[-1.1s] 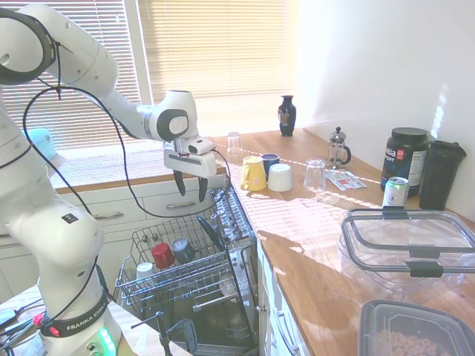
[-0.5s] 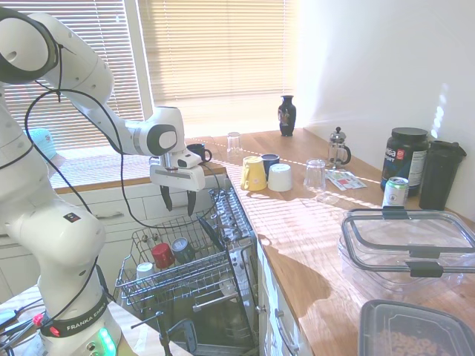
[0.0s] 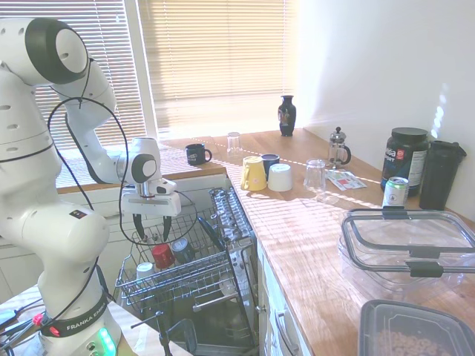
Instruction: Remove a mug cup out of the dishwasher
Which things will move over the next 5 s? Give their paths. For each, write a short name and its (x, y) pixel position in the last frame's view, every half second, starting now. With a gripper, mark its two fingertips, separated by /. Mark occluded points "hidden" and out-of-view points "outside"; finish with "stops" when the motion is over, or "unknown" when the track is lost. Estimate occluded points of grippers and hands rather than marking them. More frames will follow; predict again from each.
white mug: (146, 274) (146, 274) (146, 274) (146, 274) (146, 274) (146, 274) (147, 274) (148, 274) (148, 272) (147, 268) (149, 258)
gripper: (167, 239)/(146, 236) (152, 264)/(129, 265) (154, 269)/(132, 271) (162, 276)/(141, 279) (164, 279)/(143, 282) (162, 279)/(141, 282) (158, 282)/(142, 283) (153, 286)/(144, 287) (148, 286)/(147, 286) (147, 283)/(147, 283) (146, 272)/(146, 272)

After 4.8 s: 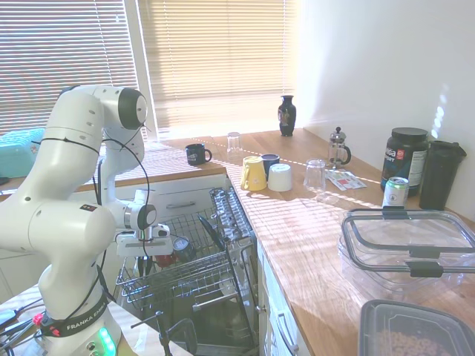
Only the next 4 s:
white mug: (146, 265) (153, 248) (160, 231) (171, 208) (200, 180) (231, 179) (243, 184) (255, 188) (267, 193)
gripper: (146, 276)/(146, 276) (151, 262)/(151, 262) (159, 248)/(159, 248) (171, 216)/(171, 216) (196, 194)/(195, 194) (226, 191)/(226, 191) (247, 203)/(247, 203) (259, 207)/(258, 207) (264, 205)/(263, 205)

